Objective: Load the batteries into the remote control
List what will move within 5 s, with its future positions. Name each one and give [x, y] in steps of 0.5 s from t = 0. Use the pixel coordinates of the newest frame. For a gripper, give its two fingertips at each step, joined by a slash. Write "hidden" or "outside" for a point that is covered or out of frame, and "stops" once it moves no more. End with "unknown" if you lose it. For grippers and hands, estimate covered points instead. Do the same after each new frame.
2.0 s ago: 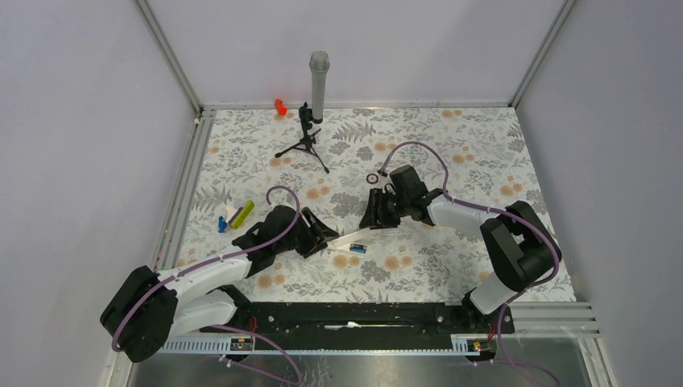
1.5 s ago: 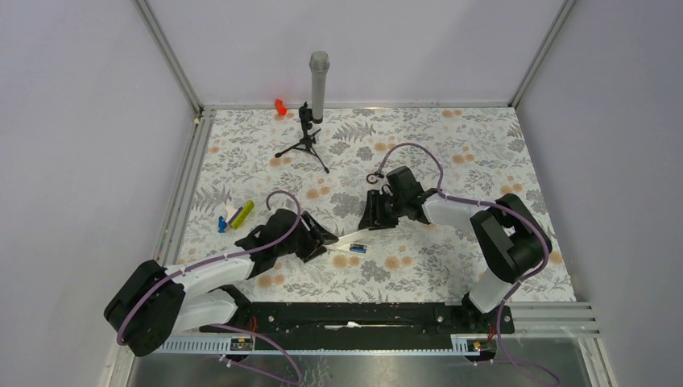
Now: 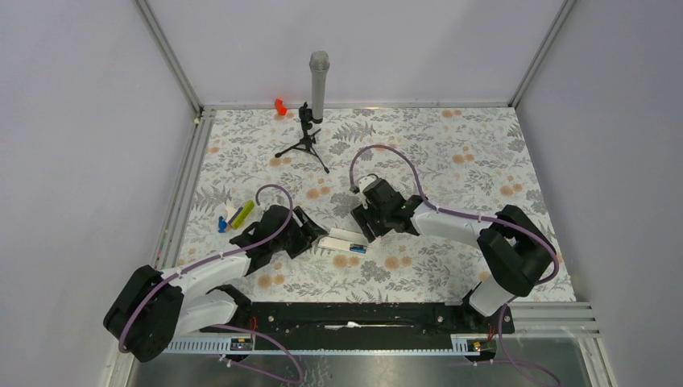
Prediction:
white remote back cover: [353, 237] [352, 237] [349, 237] [348, 237] [348, 237] [348, 237] [353, 229] [348, 231] [345, 233] [345, 233] [342, 222]
robot's left gripper: [312, 244]/[326, 232] [306, 241]/[321, 229] [305, 240]/[319, 227] [302, 236]/[316, 224] [300, 228]/[314, 215] [301, 226]/[315, 214] [301, 226]/[315, 214] [311, 227]/[324, 216] [322, 223]/[329, 216] [325, 223]/[326, 222] [318, 202]/[319, 201]
robot's right gripper: [365, 233]/[381, 222] [362, 249]/[375, 232] [355, 247]/[368, 230] [365, 246]/[371, 235] [367, 246]/[371, 238] [367, 246]/[371, 238] [364, 242]/[369, 234] [359, 240]/[364, 232] [354, 244]/[359, 236] [349, 245]/[360, 227] [334, 238]/[346, 213]

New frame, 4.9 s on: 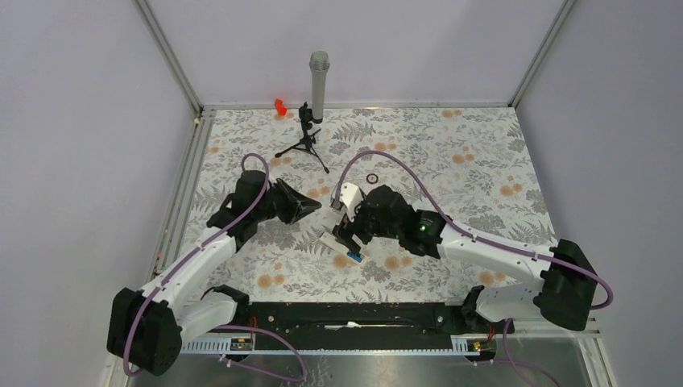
white remote back cover: [344, 222] [333, 221] hidden hidden [349, 217] [354, 226] [356, 232] [354, 215] [351, 200] [351, 198] [349, 192]
robot's left gripper: [319, 205]/[320, 204] [312, 205]/[312, 204] [310, 208]/[310, 206] [310, 215]/[317, 192] [300, 202]/[318, 192] [322, 201]/[332, 200] [335, 219]/[336, 220] [332, 208]/[332, 208] [329, 192]/[329, 192] [327, 190]/[327, 190] [326, 185]/[326, 185]
robot's right gripper: [336, 238]/[348, 214] [322, 232]/[328, 213] [321, 215]/[322, 212] [325, 217]/[325, 217] [343, 217]/[343, 217] [347, 223]/[347, 223] [344, 229]/[344, 229] [346, 217]/[353, 212] [355, 195]/[356, 196] stops

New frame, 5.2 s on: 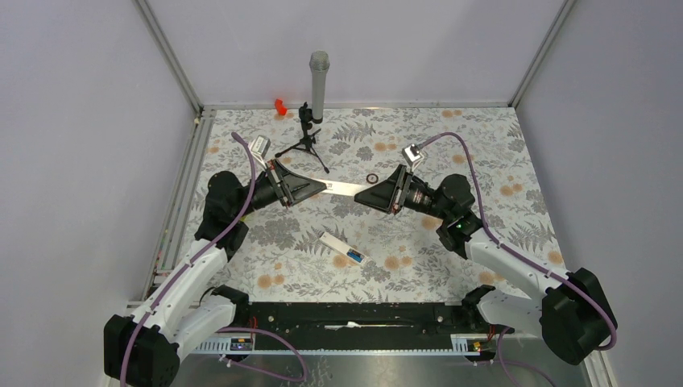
white remote body with blue batteries: [343, 248] [343, 248] [343, 248] [343, 248] [343, 248] [352, 237] [356, 229] [356, 228] [360, 225] [365, 221] [366, 222]
white remote back cover: [348, 189] [348, 189] [356, 190] [377, 194] [396, 201] [402, 205] [405, 207] [406, 207] [402, 210] [397, 213] [387, 215]
robot's left gripper: [325, 184]/[325, 184] [325, 184]/[325, 183] [322, 188]/[325, 183] [314, 239]/[333, 229] [330, 259]/[347, 245] [348, 240]/[357, 229] [344, 222]/[355, 210] [343, 242]/[346, 240] [369, 245]/[371, 244] [357, 225]/[362, 222] [311, 210]/[327, 199]
robot's right gripper: [355, 195]/[355, 196] [355, 191]/[356, 193] [357, 190]/[357, 190] [381, 196]/[381, 196] [392, 199]/[392, 199] [395, 203]/[395, 203] [399, 206]/[399, 206] [399, 206]/[399, 206] [402, 208]/[402, 208] [394, 209]/[394, 209] [376, 211]/[376, 211]

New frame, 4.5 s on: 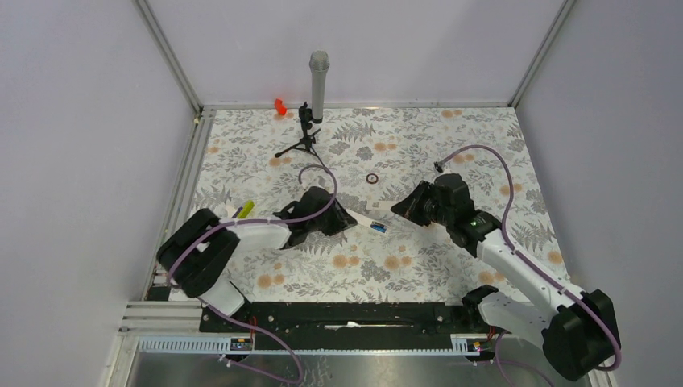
white remote back cover: [396, 213] [386, 215] [376, 217] stops
robot's left gripper: [352, 224]/[356, 221] [312, 210]/[328, 199] [324, 216]/[340, 206] [330, 215]/[343, 206] [332, 216]/[343, 209] [338, 216]/[349, 209] [341, 216]/[348, 212] [347, 214]/[351, 213] stops
robot's right gripper: [393, 208]/[393, 208] [375, 211]/[375, 211] [372, 214]/[372, 214] [374, 220]/[374, 220] [377, 222]/[377, 222] [377, 222]/[377, 222] [378, 222]/[378, 222] [380, 222]/[382, 223] [388, 220]/[399, 229] [396, 224]/[405, 231] [395, 223]/[397, 224]

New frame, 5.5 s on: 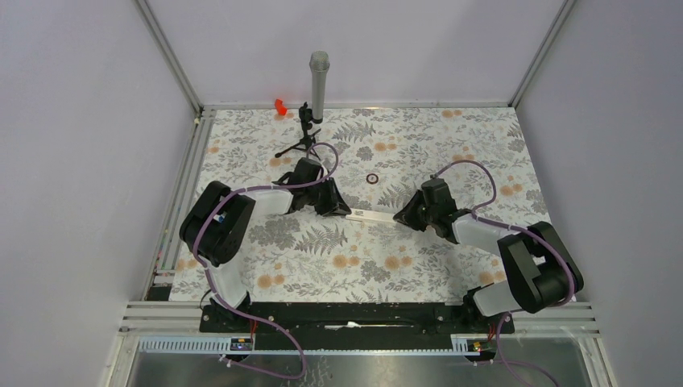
robot's left gripper: [348, 214]/[351, 213] [347, 213]/[350, 212] [348, 213]/[350, 212] [349, 213]/[351, 212] [349, 213]/[351, 212] [349, 213]/[350, 212] [349, 213]/[351, 212] [349, 213]/[350, 212] [347, 212]/[348, 211] [332, 212]/[342, 206] [302, 184]/[330, 175]
robot's right gripper: [394, 219]/[396, 220] [394, 211]/[396, 212] [391, 210]/[399, 213] [392, 210]/[398, 211] [392, 209]/[396, 210] [393, 208]/[397, 209] [392, 207]/[396, 208] [389, 204]/[393, 205] [389, 202]/[393, 203] [388, 206]/[398, 207] [401, 169]/[428, 172]

